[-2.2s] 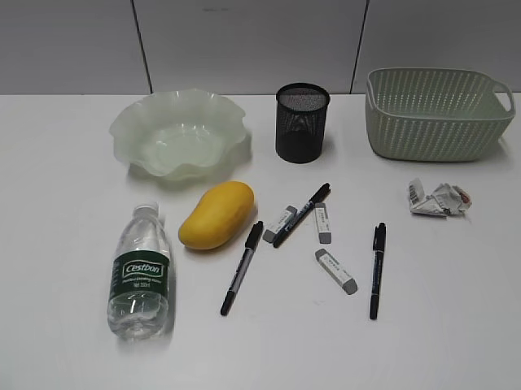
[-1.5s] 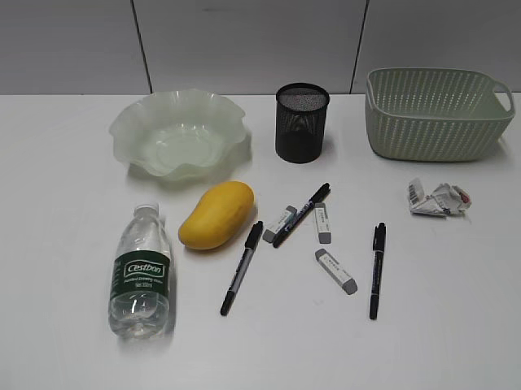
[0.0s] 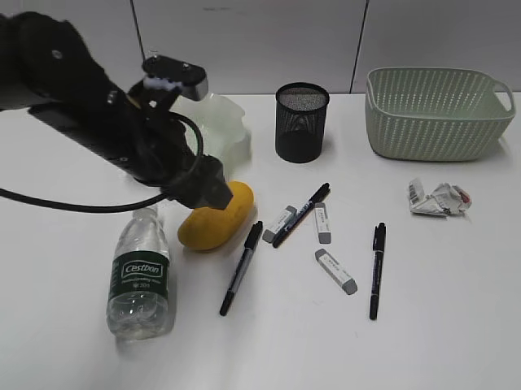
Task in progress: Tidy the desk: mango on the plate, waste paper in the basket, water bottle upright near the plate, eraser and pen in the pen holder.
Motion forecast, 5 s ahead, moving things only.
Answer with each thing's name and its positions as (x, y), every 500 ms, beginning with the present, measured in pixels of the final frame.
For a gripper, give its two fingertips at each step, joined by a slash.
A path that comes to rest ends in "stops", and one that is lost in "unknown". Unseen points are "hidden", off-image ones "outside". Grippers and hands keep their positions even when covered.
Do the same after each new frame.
yellow mango: (217, 215) (218, 215) (213, 192) (203, 150) (193, 130) (185, 149) stops
robot's left gripper: (187, 181)/(223, 200) (192, 205)/(227, 221) (194, 217)/(224, 231) (187, 80)/(223, 92) (172, 137)/(208, 149) (173, 110)/(206, 117) (22, 139)/(54, 149) outside stops

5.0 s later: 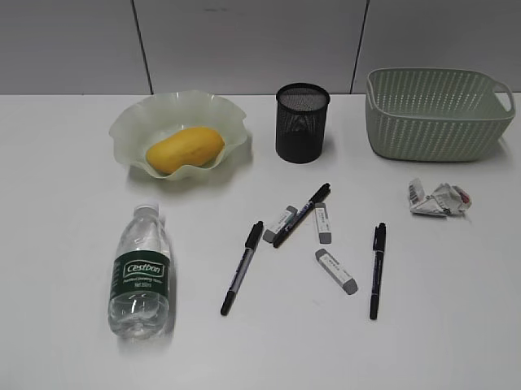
crumpled waste paper: (440, 200) (440, 199) (440, 170) (440, 141) hidden hidden hidden hidden hidden hidden hidden
robot's left gripper: outside outside outside outside outside outside outside outside outside (86, 215)/(129, 224) (119, 224)/(171, 225)
robot's right gripper: outside outside (468, 190)/(503, 181) (462, 169)/(463, 169) (461, 77)/(478, 74) (509, 118)/outside outside stops

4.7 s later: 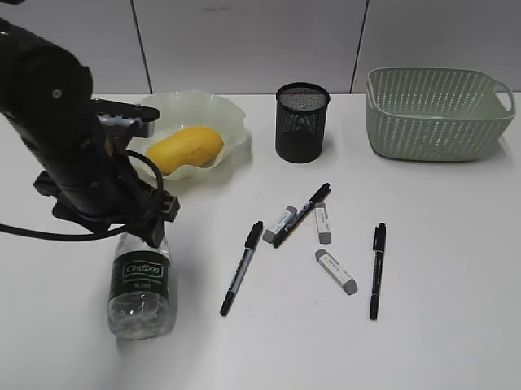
water bottle with green label: (141, 273) (140, 270) (131, 206) (107, 166) (130, 180) stops
robot's left gripper: (106, 228)/(151, 238) (120, 234)/(171, 232) (110, 160)/(143, 164) (83, 136)/(110, 140) (112, 149)/(135, 159) (108, 141)/(144, 158) outside outside stops
robot's right gripper: outside outside outside outside outside outside outside outside outside outside (424, 230)/(450, 230)

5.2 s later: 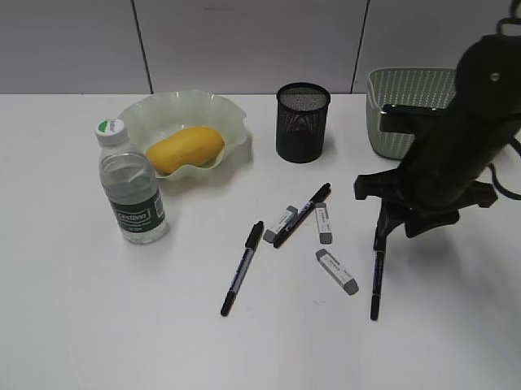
black marker pen: (377, 271) (377, 266) (377, 156) (362, 68) (327, 57) (308, 104) (294, 112) stops
robot's left gripper: outside outside outside outside outside outside outside outside outside (219, 257)/(241, 272) (240, 227)/(270, 242)
robot's right gripper: (383, 227)/(408, 229) (368, 238)/(393, 241) (380, 230)/(389, 230) outside (323, 25)/(331, 24) (309, 46)/(347, 39) (513, 184)/outside outside stops

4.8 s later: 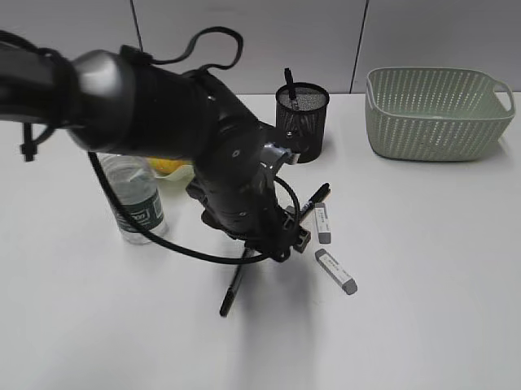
black marker pen: (242, 268) (235, 260) (288, 121) (314, 49) (307, 67) (298, 105) (296, 112) stops
robot's left gripper: (241, 233)/(272, 249) (238, 235)/(254, 242) (301, 101)/(308, 103) (309, 26)/(315, 27) (313, 41)/(320, 43) (281, 32)/(307, 36) (100, 83)/(123, 91) outside stops
robot's right gripper: outside outside outside outside outside outside outside outside outside outside (391, 182)/(419, 179)

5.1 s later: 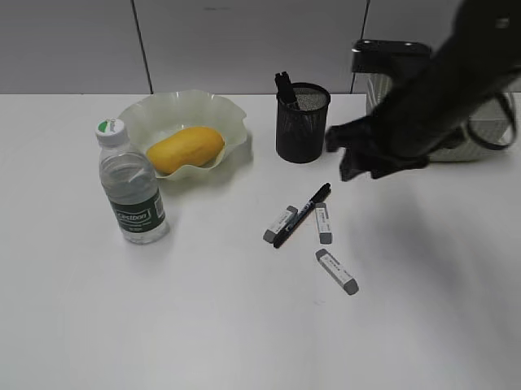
black marker pen: (302, 215) (302, 215) (302, 215) (308, 198) (304, 113) (298, 11) (302, 76) (299, 111) stops
robot's right gripper: (346, 172)/(373, 171) (304, 180)/(329, 186) (305, 184)/(329, 191) (310, 179)/(319, 181) outside outside (293, 28)/(301, 25) (299, 48)/(329, 39) (490, 74)/outside outside outside

